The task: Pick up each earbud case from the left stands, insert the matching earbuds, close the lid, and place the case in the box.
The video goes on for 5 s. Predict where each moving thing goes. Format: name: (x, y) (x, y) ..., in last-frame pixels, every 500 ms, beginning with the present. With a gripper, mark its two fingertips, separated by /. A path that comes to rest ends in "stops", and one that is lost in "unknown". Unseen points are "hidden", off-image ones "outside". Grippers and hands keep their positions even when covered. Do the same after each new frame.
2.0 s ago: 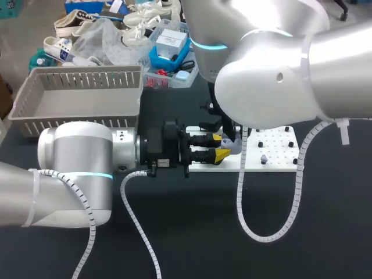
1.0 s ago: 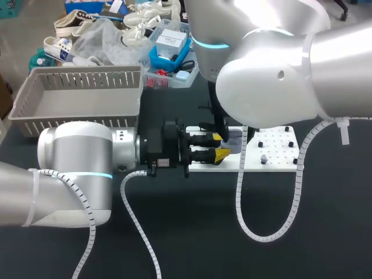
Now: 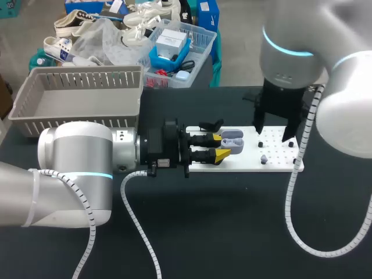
lavender earbud: (264, 159) (264, 159) (264, 159) (264, 159) (264, 159) (264, 159) (264, 159) (264, 159) (264, 159) (266, 154) (269, 149)
robot's right gripper: (264, 133)/(285, 140) (278, 142)/(305, 152) (274, 147)/(295, 155) (263, 149)/(281, 156) (257, 154)/(276, 161) (257, 157)/(273, 164) (257, 158)/(271, 164) (259, 160)/(268, 164) (260, 159)/(268, 163) (262, 160)/(267, 163) (262, 156)/(267, 158)

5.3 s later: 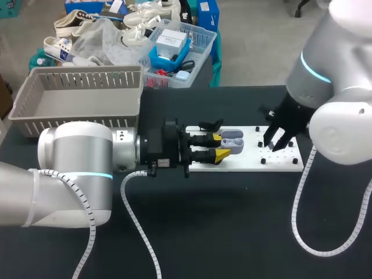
lavender earbud: (271, 145) (265, 133) (260, 121) (245, 126) (236, 128) (235, 129) (232, 129) (233, 129) (234, 130) (236, 129) (239, 132)
robot's right gripper: (269, 147)/(274, 150) (275, 133)/(281, 135) (262, 119)/(268, 120) (239, 127)/(245, 128) (233, 128)/(239, 129) (234, 130)/(239, 131) (229, 131)/(235, 132) (231, 135)/(236, 135) (231, 130)/(237, 130) (232, 130)/(237, 131) (239, 131)/(243, 130)

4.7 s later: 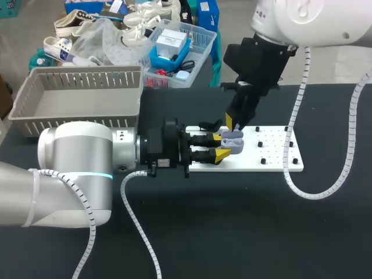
lavender earbud: (237, 128) (241, 134) (235, 133) (231, 137) (230, 137) (230, 137) (231, 138) (231, 139) stops
robot's right gripper: (233, 129)/(238, 129) (237, 135)/(242, 133) (232, 133)/(237, 133) (228, 137)/(233, 136) (227, 138)/(232, 137) (227, 137)/(232, 136) (228, 139)/(233, 138) (228, 138)/(233, 138) (227, 139)/(232, 138) (227, 140)/(232, 139) (225, 142)/(235, 140)

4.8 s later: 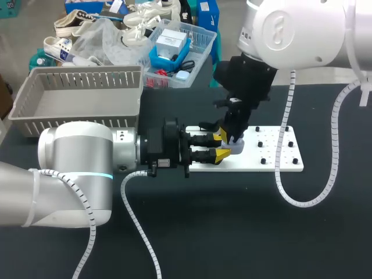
robot's right gripper: (228, 142)/(232, 141) (222, 141)/(234, 138) (225, 131)/(254, 128) (233, 124)/(269, 126) (238, 118)/(274, 120) (236, 124)/(270, 126) (237, 131)/(271, 133) (241, 131)/(276, 133) (246, 123)/(280, 116) (251, 134)/(272, 117) (264, 145)/(264, 123)

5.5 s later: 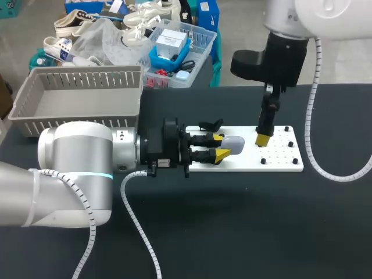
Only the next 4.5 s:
lavender earbud case: (233, 145) (233, 145) (233, 145) (232, 143) (203, 131) (157, 119) (118, 108) (100, 97) hidden hidden
robot's left gripper: (227, 143)/(229, 151) (227, 143)/(229, 151) (227, 143)/(229, 151) (227, 143)/(229, 151) (199, 128)/(202, 136) (153, 120)/(157, 127) (111, 108)/(116, 114) (93, 98)/(98, 104) (88, 95)/(94, 99) (93, 85)/(109, 96)
robot's right gripper: (261, 144)/(264, 122) (258, 139)/(256, 113) (250, 141)/(247, 118) (254, 145)/(252, 118) (263, 135)/(270, 117) (267, 129)/(272, 116) stops

